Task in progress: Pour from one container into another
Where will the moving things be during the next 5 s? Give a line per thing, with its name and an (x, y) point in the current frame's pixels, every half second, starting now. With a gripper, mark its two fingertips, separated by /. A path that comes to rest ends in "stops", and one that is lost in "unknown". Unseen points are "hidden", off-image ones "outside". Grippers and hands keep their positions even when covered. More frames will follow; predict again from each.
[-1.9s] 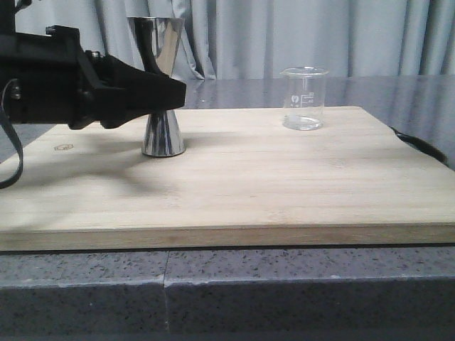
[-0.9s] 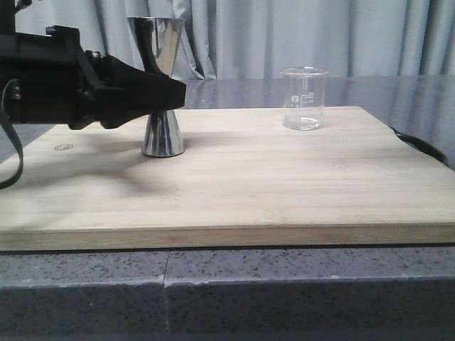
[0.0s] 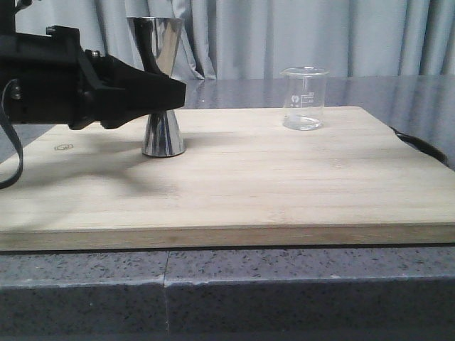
robot's left gripper: (181, 96)/(188, 98) (181, 96)/(188, 98) (180, 94)/(191, 96) (176, 92)/(197, 97) (174, 100)/(197, 108) (164, 91)/(188, 101) (149, 93)/(173, 101) (103, 62)/(128, 71) outside outside outside

